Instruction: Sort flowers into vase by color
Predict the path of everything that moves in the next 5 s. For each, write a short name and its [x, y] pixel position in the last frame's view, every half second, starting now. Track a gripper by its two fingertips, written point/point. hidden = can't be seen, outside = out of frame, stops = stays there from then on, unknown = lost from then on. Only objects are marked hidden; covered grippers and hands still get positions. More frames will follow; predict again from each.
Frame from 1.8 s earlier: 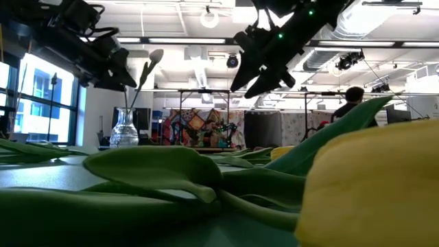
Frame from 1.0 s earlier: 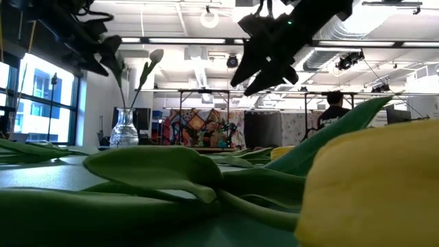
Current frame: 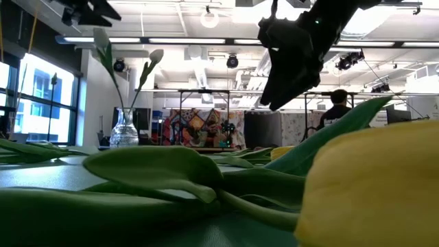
white tulip with green leaves: [113, 77] [113, 77] [125, 77] stops
robot's left gripper: [114, 24]/[122, 19] [127, 18]/[127, 13] [131, 53]/[129, 49] [125, 63]/[127, 62] [111, 64]/[108, 59] [119, 106]/[121, 102] [118, 98]/[119, 94] [114, 100]/[116, 96] [115, 100]/[117, 96] stops
robot's right gripper: [264, 105]/[272, 110] [234, 117]/[245, 122] [250, 129]/[260, 132] [238, 116]/[249, 121] [235, 115]/[245, 118] [195, 113]/[203, 123] [145, 132]/[157, 138] [106, 153]/[122, 157] [87, 150]/[103, 156] [98, 165]/[101, 165] [103, 158]/[103, 158]

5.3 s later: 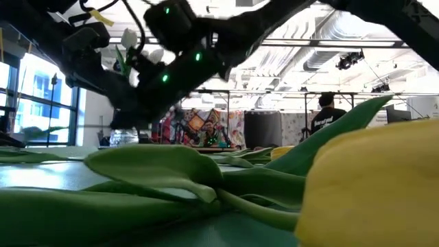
white tulip with green leaves: [63, 130] [150, 117] [238, 92] [281, 47] [264, 17] hidden hidden hidden [134, 24] [121, 31] [106, 31]
robot's left gripper: [116, 96]/[117, 94] [128, 77]/[129, 74] [164, 63]/[165, 59] [192, 27]/[194, 20] [199, 4]/outside outside outside outside [201, 6]/[201, 6] [136, 42]/[136, 42] [104, 38]/[104, 38]
robot's right gripper: [118, 124]/[118, 124] [205, 104]/[205, 104] [248, 79]/[248, 79] [267, 38]/[267, 38] [261, 14]/[261, 14] [254, 3]/[254, 3] outside [247, 4]/[247, 4] [258, 63]/[263, 68] [275, 102]/[281, 104] [281, 108]/[288, 110]

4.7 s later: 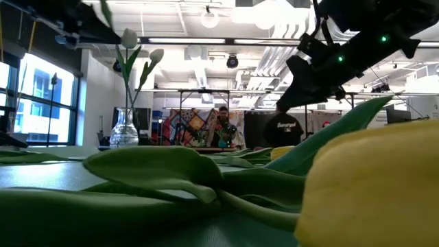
white tulip with green leaves: [115, 36] [102, 29] [100, 29] [107, 35] [113, 40] [119, 44] [124, 48] [123, 43] [124, 50] [127, 63] [132, 76]
robot's left gripper: [120, 41]/[120, 41] [104, 30]/[104, 30] [99, 21]/[99, 21] [108, 42]/[108, 42] [121, 52]/[121, 52] [133, 50]/[133, 50] [131, 54]/[131, 54] [126, 42]/[126, 42] [125, 45]/[125, 45] [129, 58]/[131, 57] [128, 62]/[136, 58]
robot's right gripper: [278, 105]/[285, 107] [281, 108]/[288, 110] [280, 106]/[287, 108] [276, 109]/[283, 113] [271, 100]/[278, 105] [278, 108]/[285, 113] stops

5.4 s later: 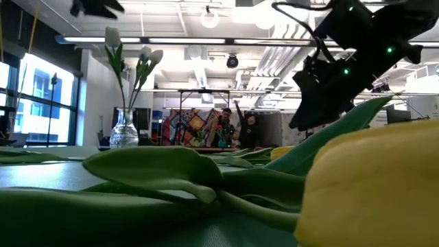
white tulip with green leaves: hidden hidden hidden hidden hidden hidden [391, 108] [348, 91] [298, 72] [261, 68] [236, 69]
robot's left gripper: [117, 17]/[123, 11] [101, 18]/[105, 9] [104, 28]/[106, 19] [106, 36]/[104, 26] [115, 36]/[112, 27] [123, 32]/[117, 24] [137, 31]/[131, 23] [133, 27]/[124, 23] [151, 40]/[145, 45] [170, 39]/[167, 48] [188, 65]/[184, 76]
robot's right gripper: [291, 128]/[299, 131] [332, 156]/[338, 160] [392, 123]/[397, 125] outside outside outside [434, 124]/[433, 124] [292, 95]/[292, 95] [242, 69]/[242, 69] [214, 77]/[214, 77] [199, 71]/[199, 71]

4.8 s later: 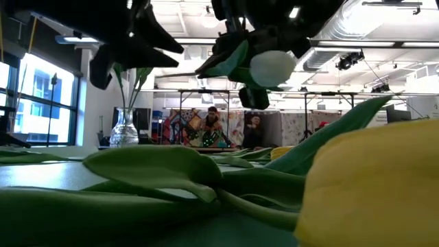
white tulip with green leaves: [238, 69] [232, 69] [230, 75] [229, 76] [222, 66] [201, 50] [180, 34] [164, 26] [154, 32] [146, 21] [127, 12]
robot's left gripper: [184, 52]/[180, 63] [195, 69]/[191, 82] [196, 73]/[195, 74] [193, 79]/[193, 79] [194, 76]/[194, 76] [194, 59]/[194, 59] [181, 33]/[181, 33] [159, 33]/[159, 33] [151, 38]/[151, 38] [155, 10]/[155, 10] outside
robot's right gripper: [200, 75]/[200, 75] [198, 70]/[198, 70] [198, 71]/[198, 71] [199, 70]/[200, 72] [242, 90]/[251, 102] [281, 74]/[290, 82] [303, 70]/[312, 77] [294, 92]/[301, 100] [286, 93]/[293, 100] [281, 99]/[288, 104] [279, 100]/[285, 107]

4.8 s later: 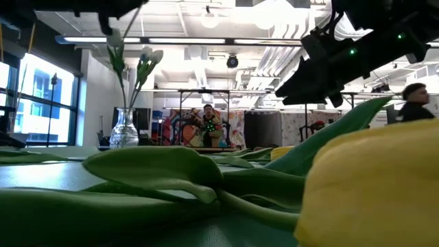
white tulip with green leaves: [119, 75] [119, 75] [119, 75] [119, 75] [123, 76] [129, 78] [135, 80] [138, 80] [137, 80] [135, 79] [133, 78]
white tulip with green leaves: [141, 10] [106, 14] [106, 17] [105, 19] [111, 30] [121, 46] [131, 62] [136, 76] [137, 83] stops
robot's left gripper: outside [113, 7]/[113, 7] outside [98, 12]/[98, 12] [110, 37]/[110, 37] [127, 54]/[127, 54] [133, 69]/[133, 69] [136, 69]/[139, 68] [137, 62]/[143, 60] [119, 37]/[127, 36] [112, 24]/[119, 24]
robot's right gripper: [276, 96]/[283, 103] [281, 105]/[288, 111] [282, 106]/[288, 111] [281, 106]/[288, 111] [281, 106]/[288, 111] [282, 106]/[288, 111] [284, 110]/[290, 115] [284, 111]/[290, 116] [287, 113]/[293, 118] stops

